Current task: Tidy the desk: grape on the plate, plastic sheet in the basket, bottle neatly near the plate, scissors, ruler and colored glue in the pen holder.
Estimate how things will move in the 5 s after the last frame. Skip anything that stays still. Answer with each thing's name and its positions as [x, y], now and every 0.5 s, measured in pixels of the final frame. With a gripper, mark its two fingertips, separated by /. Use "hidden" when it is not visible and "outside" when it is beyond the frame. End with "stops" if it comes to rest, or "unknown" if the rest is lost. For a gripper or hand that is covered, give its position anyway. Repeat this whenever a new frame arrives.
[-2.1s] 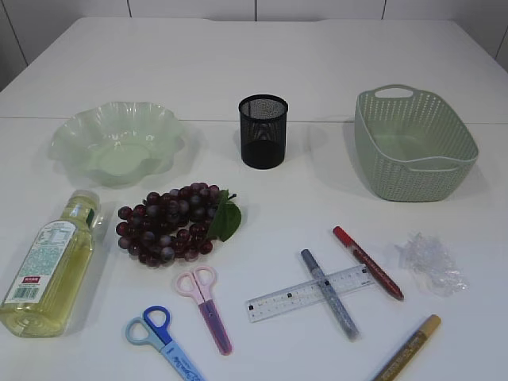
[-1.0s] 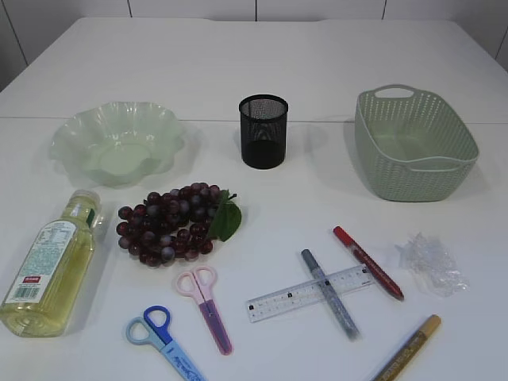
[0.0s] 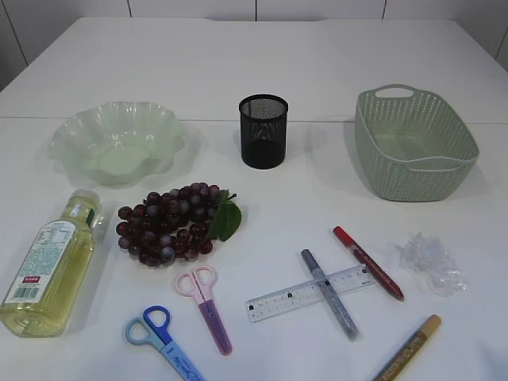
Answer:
bunch of purple grapes: [175, 223] [175, 223] [175, 223] [175, 223] [175, 223] [175, 224] [174, 224] [172, 224] [161, 204] [122, 139] [72, 86]
robot's left gripper: outside outside [90, 148]/[122, 157] [145, 172]/[179, 186] [151, 185]/[182, 202] [155, 202]/[185, 219] [158, 217]/[183, 231] [163, 225]/[171, 230] [159, 189]/[166, 193] [118, 114]/[127, 119] [55, 56]/[65, 59]

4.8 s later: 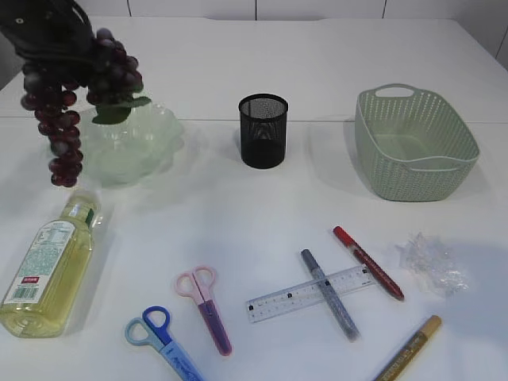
bunch of purple grapes: [79, 96] [59, 66] [95, 78] [116, 131] [118, 144] stops
robot's left gripper: [73, 76]/[83, 80] [45, 42]/[56, 45] [86, 59]/[95, 61] [94, 87]/[124, 92] [82, 121]/[115, 124] [44, 97]/[79, 99] outside/[30, 142] outside outside outside outside
robot's right gripper: outside outside outside outside outside outside outside [497, 209]/outside [446, 249]/[486, 231] [429, 253]/[461, 230] [421, 268]/[451, 246]

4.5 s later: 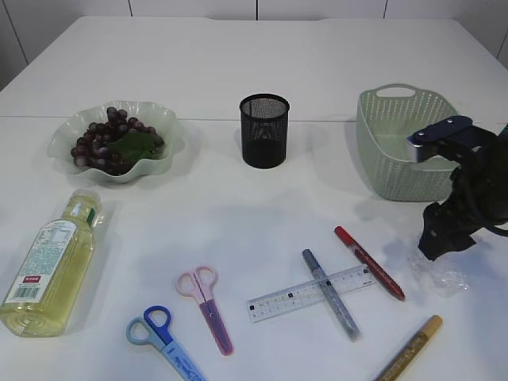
crumpled clear plastic sheet: [433, 264] [433, 262] [433, 260] [427, 253] [428, 251] [428, 248] [424, 214] [414, 135] [409, 125] [405, 133] [401, 141]
robot's right gripper: [430, 254]/[462, 231] [421, 267]/[452, 245] [418, 268]/[446, 248] [428, 259]/[436, 254] [430, 255]/[431, 254] [434, 262]/[435, 261] [443, 239]/[444, 238] [426, 146]/[427, 146] [414, 100]/[415, 100] [410, 124]/[445, 115] [417, 124]/[461, 119]

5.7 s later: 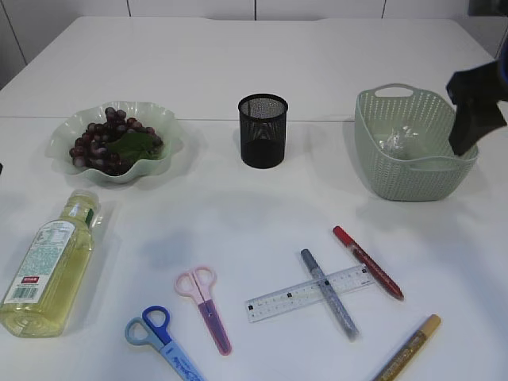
bottle of yellow liquid: [52, 267] [52, 267] [52, 267] [52, 267] [52, 267] [52, 267] [52, 266] [52, 265] [50, 265] [42, 259] [42, 201]
robot's left gripper: outside outside/[17, 175] [9, 232]/[56, 231] [6, 239]/[60, 242] [21, 256]/[74, 258] [30, 267]/[81, 270] [33, 271]/[76, 274] [34, 269]/[68, 272] [36, 266]/[70, 271] [12, 270]/[45, 279] [17, 205]/[51, 215]
robot's right gripper: [456, 142]/outside [503, 215]/outside [506, 228]/outside [505, 225]/outside [504, 225]/outside [503, 224]/outside [503, 224]/outside [503, 224]/outside [504, 227]/outside stops

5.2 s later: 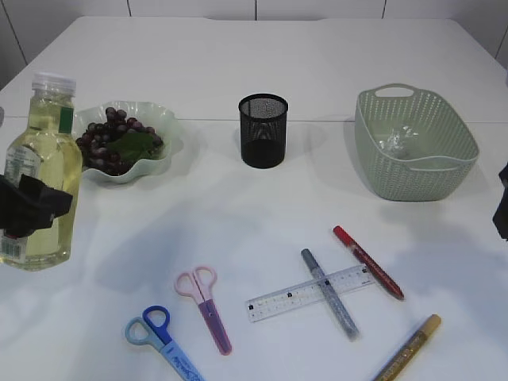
bottle of yellow liquid: [42, 178] [85, 115] [120, 109] [135, 125] [149, 146] [156, 154] [160, 159] stops
robot's left gripper: [30, 191]/[63, 200] [77, 133]/[107, 140] [117, 127]/[144, 135] [131, 137]/[156, 143] [146, 158]/[170, 164] [157, 168]/[179, 178] [152, 152]/[185, 167] [139, 95]/[176, 111] [72, 3]/[116, 10] outside/[26, 109] outside
robot's right gripper: [504, 230]/outside [504, 230]/outside [504, 230]/outside [504, 229]/outside [504, 229]/outside [503, 229]/outside [503, 229]/outside [503, 229]/outside [503, 229]/outside [501, 231]/outside [491, 238]/outside

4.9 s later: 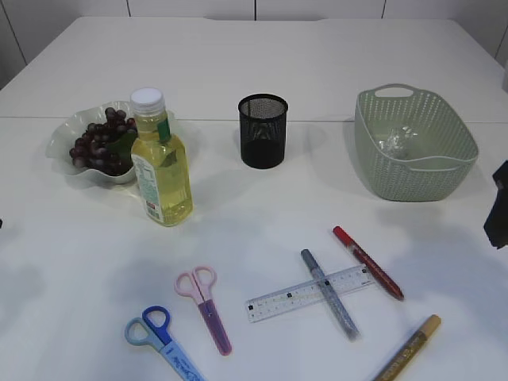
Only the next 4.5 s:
robot's left gripper: outside outside/[24, 269] outside/[16, 276] outside stops
robot's right gripper: [495, 238]/outside [454, 238]/[504, 231] [343, 234]/[390, 223] [215, 254]/[258, 240] [184, 287]/[217, 273] [193, 315]/[225, 300] [193, 314]/[223, 300] [192, 309]/[222, 295] [193, 312]/[222, 298] [199, 309]/[214, 302]

